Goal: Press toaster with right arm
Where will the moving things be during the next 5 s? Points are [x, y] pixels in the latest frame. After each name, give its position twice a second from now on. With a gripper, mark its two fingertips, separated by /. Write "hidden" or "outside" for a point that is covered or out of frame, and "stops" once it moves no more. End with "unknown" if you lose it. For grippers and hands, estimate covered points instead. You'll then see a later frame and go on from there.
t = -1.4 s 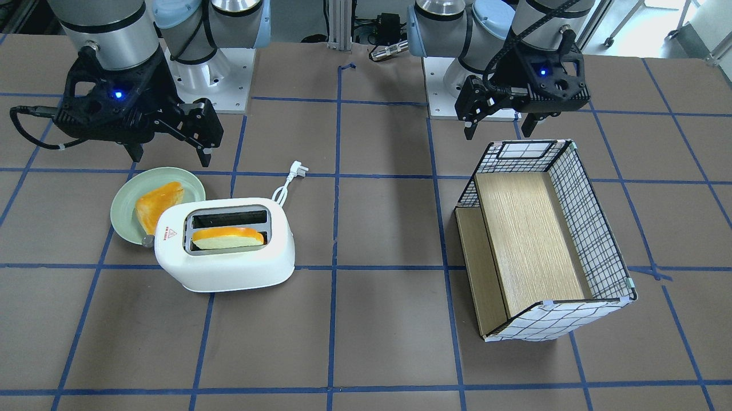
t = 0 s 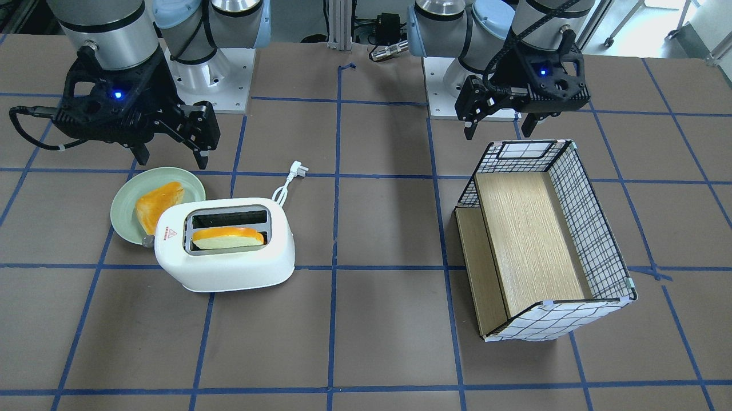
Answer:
robot's right gripper: [203, 163]/[146, 159] [166, 164]/[155, 163] [118, 180]/[118, 180] [107, 204]/[107, 204] [127, 227]/[127, 227] [142, 232]/[141, 232] [147, 239]/[147, 239] [149, 243]/[148, 243] [153, 248]/[153, 248] stops

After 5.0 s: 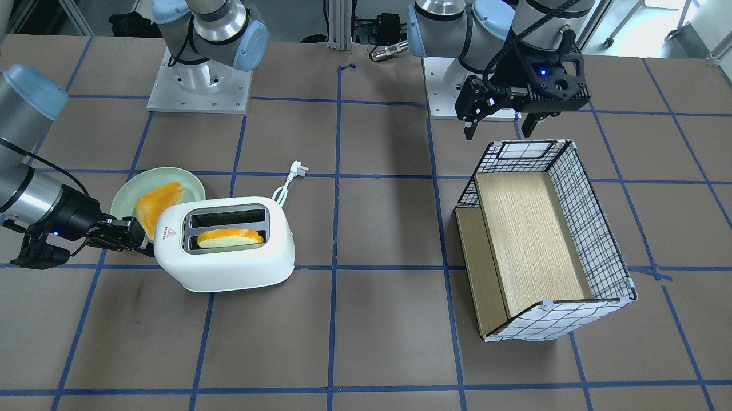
robot's right gripper: [156, 252]/[156, 252] [159, 251]/[159, 251] [160, 251]/[160, 251] [148, 248]/[147, 248] [133, 237]/[133, 237] [99, 212]/[99, 212] [87, 174]/[87, 174] [133, 160]/[132, 160] [165, 162]/[164, 162] [188, 166]/[136, 162] [194, 164]/[130, 160]

